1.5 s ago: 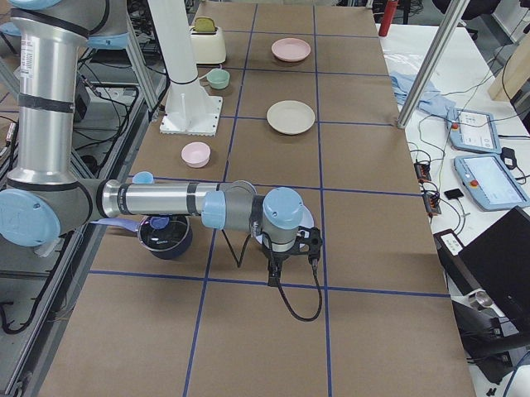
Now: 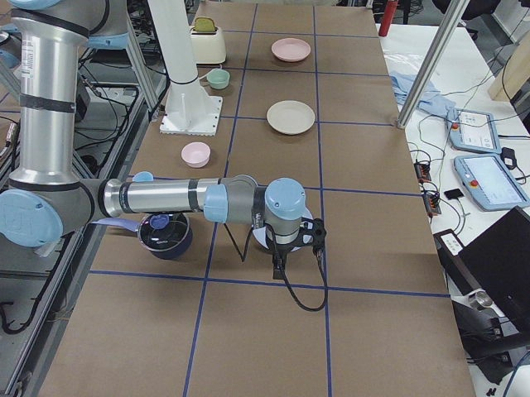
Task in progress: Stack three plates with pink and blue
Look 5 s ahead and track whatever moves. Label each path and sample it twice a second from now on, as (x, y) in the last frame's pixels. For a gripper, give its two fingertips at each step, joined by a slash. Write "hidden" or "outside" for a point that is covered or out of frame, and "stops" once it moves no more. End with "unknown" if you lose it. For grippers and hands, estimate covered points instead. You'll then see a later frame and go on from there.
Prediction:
pink plate: (291, 50) (291, 50) (291, 50) (291, 50) (291, 50) (291, 50) (290, 50) (287, 51) (287, 54) (292, 59) (295, 74)
robot's left gripper: outside outside/(302, 1) outside/(312, 1) (305, 18)/(300, 23) (297, 30)/(294, 36) (294, 40)/(291, 45) (291, 45)/(290, 47) (291, 47)/(291, 47) (291, 48)/(290, 48) (298, 48)/(298, 48) (297, 72)/(297, 72)
robot's right gripper: (280, 244)/(278, 273) (290, 228)/(292, 257) (300, 217)/(306, 245) (299, 218)/(306, 246) (297, 220)/(303, 248) stops

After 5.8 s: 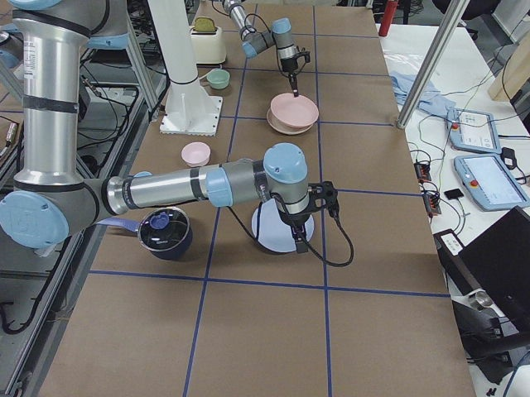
light blue plate: (282, 225) (282, 225) (282, 225) (282, 225) (282, 225) (282, 225) (282, 225) (290, 206) (299, 185) (307, 161) (304, 121)
robot's left gripper: (295, 100)/(295, 100) (294, 100)/(293, 103) (297, 80)/(292, 86) (310, 42)/(301, 50) (317, 22)/(306, 30) stops
robot's right gripper: (297, 220)/(302, 248) (297, 220)/(302, 248) (296, 218)/(301, 246) (282, 219)/(283, 245) (270, 234)/(268, 257) (276, 240)/(275, 258) (276, 244)/(275, 255) (277, 249)/(276, 251) (291, 227)/(291, 228) (306, 183)/(306, 185) (300, 142)/(300, 143)

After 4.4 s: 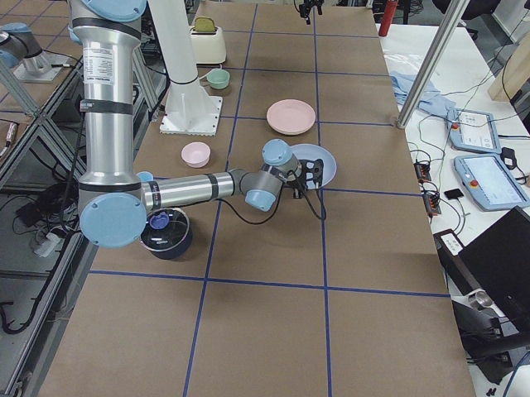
light blue plate: (307, 166) (304, 125) (298, 113) (293, 112) stops
robot's left gripper: (317, 21)/(306, 29) (317, 21)/(306, 29) (317, 21)/(306, 29) (317, 21)/(306, 30) (316, 22)/(306, 30) (313, 20)/(303, 29) (312, 9)/(305, 18) outside/(301, 6) outside/(299, 1) outside/(296, 1) outside/(293, 2)
robot's right gripper: (306, 189)/(306, 190) (301, 146)/(301, 147) (291, 124)/(291, 125) (289, 125)/(288, 127) (296, 117)/(291, 131) (315, 128)/(312, 144) (325, 169)/(329, 187) (302, 226)/(310, 252) (275, 256)/(280, 285) (273, 260)/(277, 290) (273, 260)/(277, 290)

